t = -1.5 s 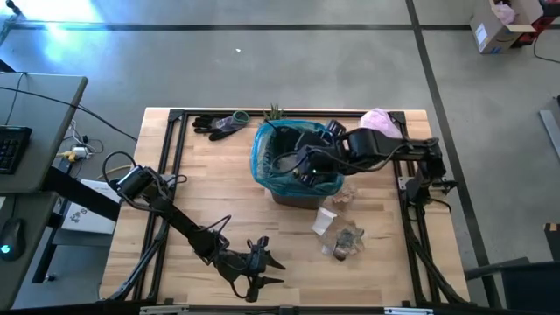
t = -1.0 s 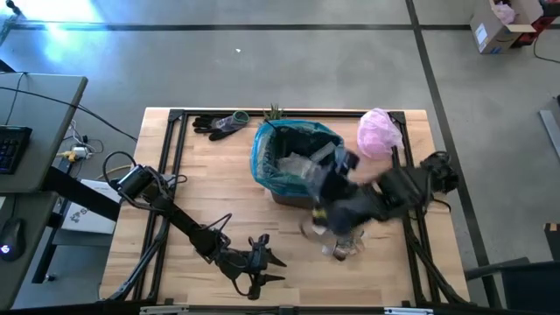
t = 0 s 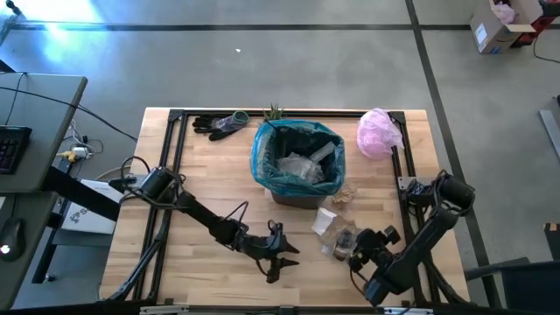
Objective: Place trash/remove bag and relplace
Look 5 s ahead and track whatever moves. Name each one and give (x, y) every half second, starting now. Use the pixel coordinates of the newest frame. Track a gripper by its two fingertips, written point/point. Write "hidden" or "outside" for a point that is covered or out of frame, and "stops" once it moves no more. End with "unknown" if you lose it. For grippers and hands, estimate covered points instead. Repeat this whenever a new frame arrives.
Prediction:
dark printed wrapper: (344, 245) (329, 246) (314, 246) (303, 248) (297, 251) (280, 271) (275, 276) stops
crumpled clear plastic film: (347, 238) (332, 238) (317, 239) (306, 239) (302, 240) (300, 249) (302, 246) (306, 188) (304, 155) (299, 167) (300, 168)
small transparent wrapper: (335, 236) (327, 237) (319, 238) (313, 239) (311, 240) (309, 242) stops
large brown cardboard piece: (335, 232) (326, 233) (316, 234) (309, 235) (305, 237) (304, 242) (302, 245) stops
white paper scrap: (324, 221) (318, 219) (312, 217) (308, 216) (307, 217) stops
flat plastic pouch with white label: (333, 245) hidden hidden hidden hidden hidden hidden (304, 252) stops
robot's left gripper: (299, 254)/(299, 263) (304, 251)/(304, 260) (301, 245)/(302, 254) (293, 237)/(295, 245) (288, 238)/(288, 239) (295, 252)/(295, 252) (300, 254)/(300, 254) (303, 189)/(303, 189) (296, 145)/(296, 146) (297, 145)/(299, 155) (301, 186)/(300, 198)
robot's right gripper: (357, 239)/(366, 233) (338, 248)/(344, 243) (328, 250)/(334, 245) (323, 250)/(329, 244) (323, 250)/(328, 244) (322, 251)/(328, 245) (322, 252)/(327, 246) (321, 252)/(326, 246) (320, 251)/(325, 245) (320, 250)/(325, 243) (314, 262)/(317, 253)

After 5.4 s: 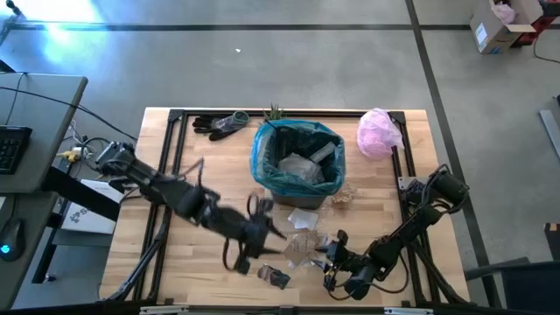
small transparent wrapper: (305, 244) (304, 243) (304, 242) (304, 242) (304, 242) (304, 243) (304, 243) (306, 243) (307, 242) (302, 228) (297, 206)
robot's left gripper: (287, 239)/(283, 250) (286, 268)/(282, 278) (287, 272)/(283, 282) (287, 270)/(283, 281) (287, 270)/(283, 280) (286, 271)/(282, 281) (284, 273)/(281, 283) (284, 274)/(280, 284) (282, 273)/(279, 284) (283, 273)/(280, 283) (283, 267)/(281, 278)
robot's right gripper: (310, 259)/(313, 250) (303, 244)/(306, 235) (305, 246)/(308, 238) (307, 243)/(307, 243) (308, 242)/(308, 242) (309, 255)/(311, 245) (308, 253)/(310, 241) (307, 249)/(307, 249) (309, 247)/(309, 247) (305, 240)/(305, 240) (297, 189)/(297, 189)

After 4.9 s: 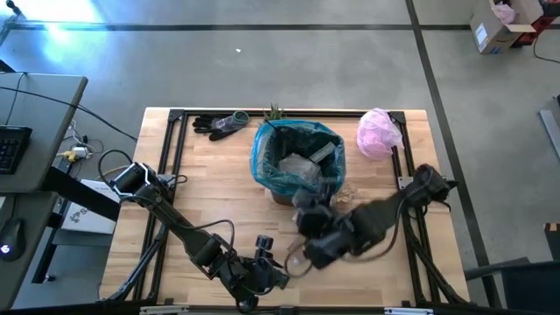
small transparent wrapper: (297, 210) (297, 190) (297, 169) (300, 163) (304, 165) stops
robot's left gripper: (283, 268)/(281, 278) (280, 266)/(278, 277) (278, 268)/(276, 278) (277, 263)/(275, 273) (283, 250)/(283, 259) (287, 247)/(286, 256) (292, 246)/(291, 255) (293, 247)/(293, 255) (295, 249)/(294, 258) stops
robot's right gripper: (300, 200)/(300, 200) (309, 146)/(309, 146) (304, 158)/(308, 151) (310, 179)/(316, 163) (308, 254)/(312, 238) (316, 250)/(319, 237) (319, 246)/(321, 233) (318, 246)/(320, 233) (318, 250)/(320, 237) (319, 249)/(320, 239) (316, 243)/(316, 240)

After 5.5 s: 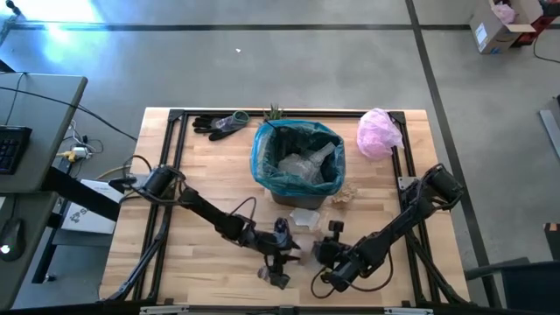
dark printed wrapper: (274, 277) (274, 277) (274, 277) (274, 277) (274, 277) (274, 277) (274, 277) (274, 277) (274, 277) hidden (279, 264)
large brown cardboard piece: (301, 249) (296, 247) (288, 245) (290, 223) (292, 197) (295, 171) stops
robot's left gripper: (300, 249)/(300, 258) (290, 238)/(290, 248) (273, 235)/(273, 245) (272, 243)/(272, 253) (268, 250)/(268, 260) (266, 255)/(265, 265) (266, 268)/(262, 282) (269, 263)/(267, 281) (267, 263)/(267, 280) (265, 262)/(265, 264) (273, 262)/(273, 262)
robot's right gripper: (314, 244)/(314, 244) (313, 248)/(313, 248) (304, 242)/(304, 242) (303, 190)/(303, 190) (312, 157)/(312, 157) (312, 160)/(317, 151) (312, 206)/(317, 194) (320, 228)/(324, 215) (320, 231)/(324, 219) (321, 233)/(325, 221) (322, 239)/(326, 226)

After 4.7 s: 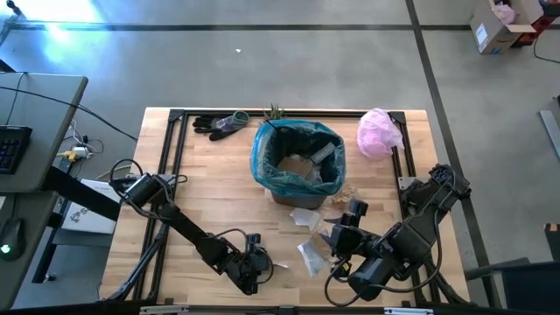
dark printed wrapper: (274, 266) (281, 262) (291, 204) (289, 175) (288, 159) stops
robot's left gripper: (266, 262)/(266, 262) (276, 258)/(276, 258) (284, 201)/(284, 201) (293, 137)/(294, 140) (297, 149)/(298, 161) (299, 170)/(298, 185) (288, 200)/(286, 216) (277, 212)/(274, 227) (275, 215)/(273, 230) (274, 218)/(271, 233) (273, 219)/(270, 234)
robot's right gripper: (321, 233)/(324, 221) (325, 244)/(328, 231) (336, 271)/(339, 258) (330, 279)/(335, 269) (339, 268)/(346, 260) (330, 253)/(337, 246) (321, 253)/(326, 246) (322, 254)/(322, 254) stops

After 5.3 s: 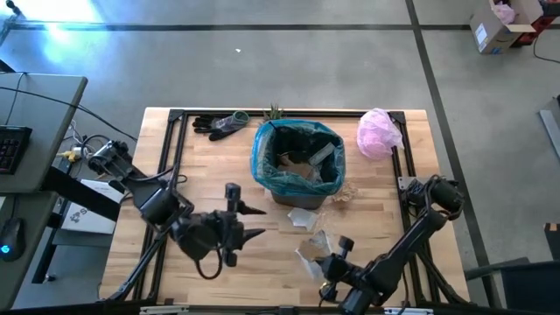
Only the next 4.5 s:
torn brown cardboard strip: (312, 254) (310, 202) (308, 160) (303, 152) (297, 164) (297, 166) (298, 166) (299, 166) (301, 165) (303, 164)
robot's left gripper: (266, 213)/(266, 228) (257, 227)/(257, 242) (271, 248)/(271, 260) (286, 257)/(285, 270) (281, 242)/(280, 255) (286, 223)/(286, 235) (288, 216)/(289, 226) (285, 205)/(288, 215) (287, 209)/(289, 219) (291, 211)/(292, 221)
robot's right gripper: (315, 259)/(315, 259) (315, 220)/(315, 220) (314, 160)/(314, 160) (312, 155)/(312, 155) (311, 161)/(316, 152) (310, 190)/(315, 179) (326, 234)/(330, 226) (320, 223)/(321, 216) (313, 228)/(312, 220) (309, 225)/(308, 218)

